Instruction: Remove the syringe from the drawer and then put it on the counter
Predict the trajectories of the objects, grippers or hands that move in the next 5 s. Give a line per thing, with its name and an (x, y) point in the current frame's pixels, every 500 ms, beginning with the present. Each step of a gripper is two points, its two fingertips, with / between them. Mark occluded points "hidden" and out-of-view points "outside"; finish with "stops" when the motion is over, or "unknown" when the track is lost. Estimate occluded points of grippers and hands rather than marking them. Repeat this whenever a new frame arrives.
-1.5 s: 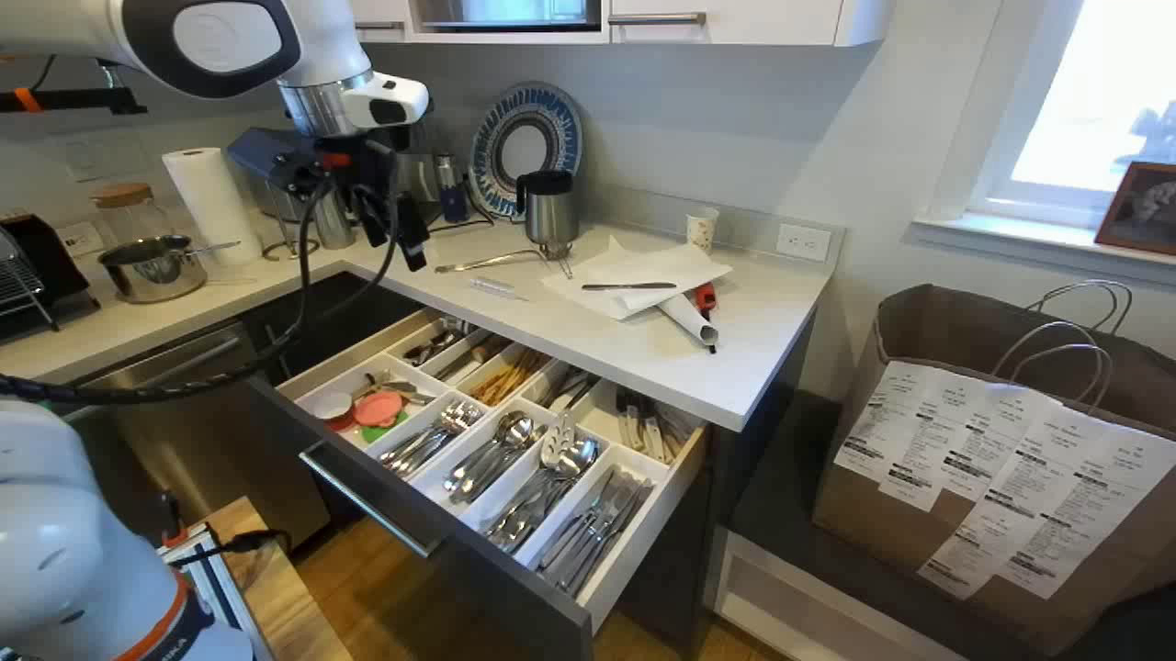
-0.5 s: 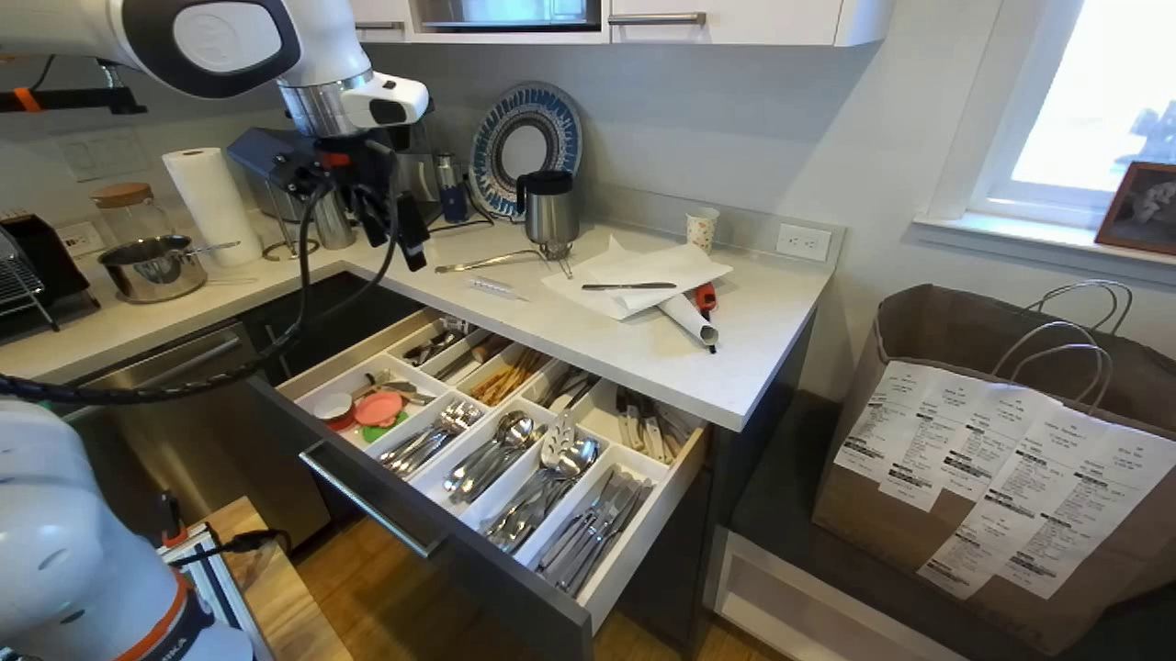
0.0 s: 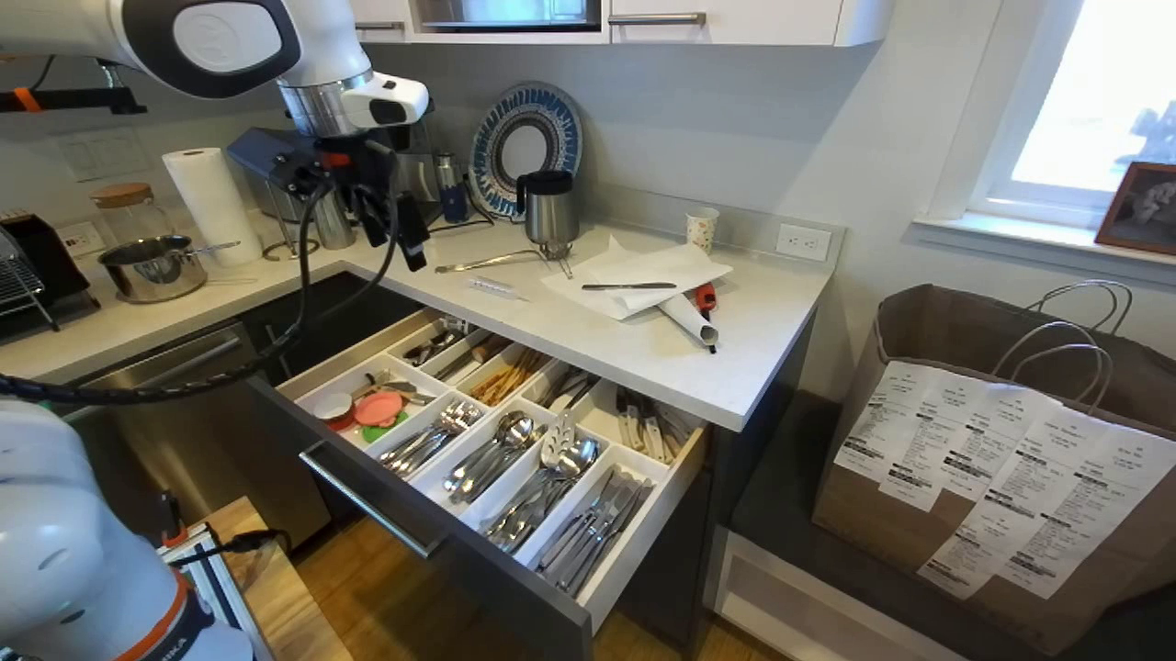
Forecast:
gripper: (420, 269)/(383, 248) (420, 269)/(383, 248) (414, 256)/(375, 238) (367, 261)/(329, 245) (328, 316)/(297, 292) (327, 324)/(296, 299) (331, 332)/(302, 307) (349, 374)/(324, 348) (359, 383)/(335, 358) stops

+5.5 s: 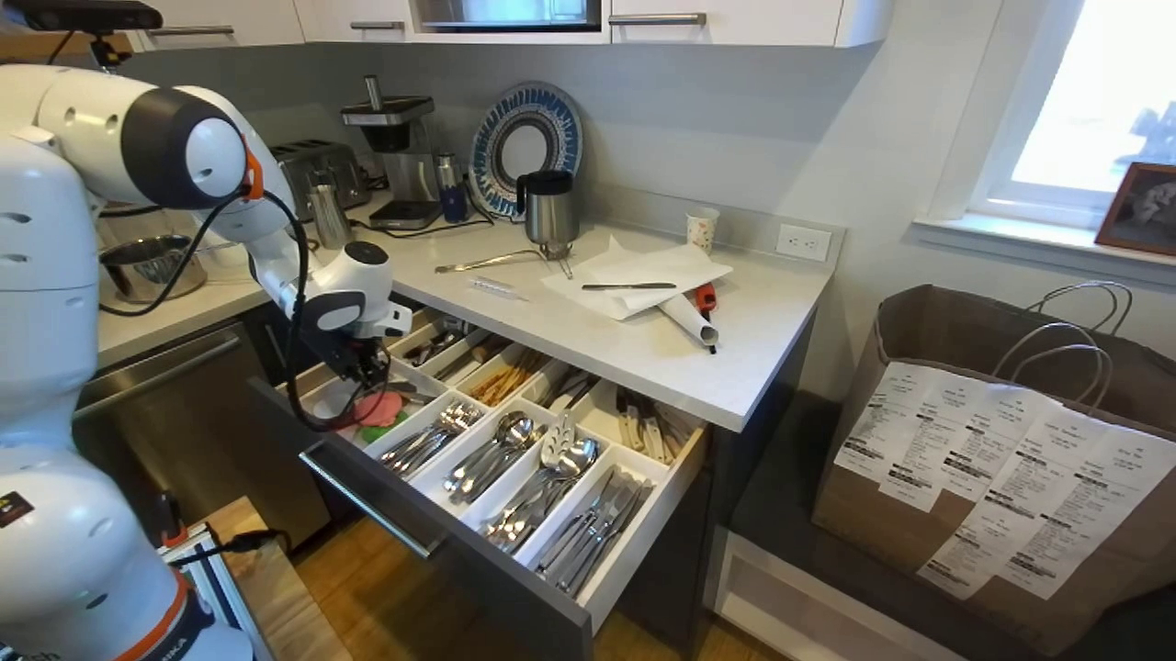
clear plastic syringe: hidden hidden hidden hidden (373, 384) (362, 369) (357, 353) (355, 337) (353, 321) (400, 265) (413, 255)
gripper: (368, 387)/(350, 370) (364, 390)/(349, 377) (362, 390)/(354, 383) (360, 390)/(353, 383) (363, 381)/(357, 375) (370, 359)/(364, 354) (372, 339)/(366, 334) (361, 310)/(353, 306) (373, 297)/(365, 293) (408, 238)/(400, 236) (416, 229)/(409, 228)

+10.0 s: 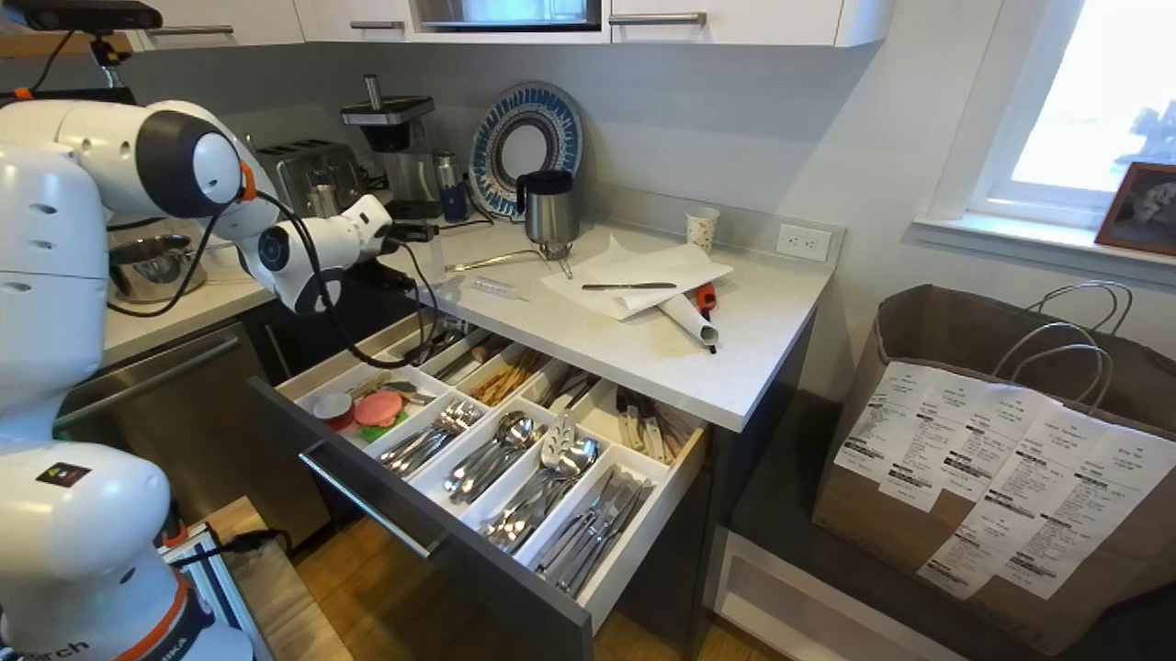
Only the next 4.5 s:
gripper: (435, 229)/(429, 228) (443, 227)/(436, 226) (443, 235)/(436, 234) (443, 239)/(436, 238) (451, 240)/(430, 236) (449, 241)/(416, 237) (444, 250)/(410, 246) (432, 259)/(396, 255) (404, 274)/(363, 268) (376, 332)/(334, 321)

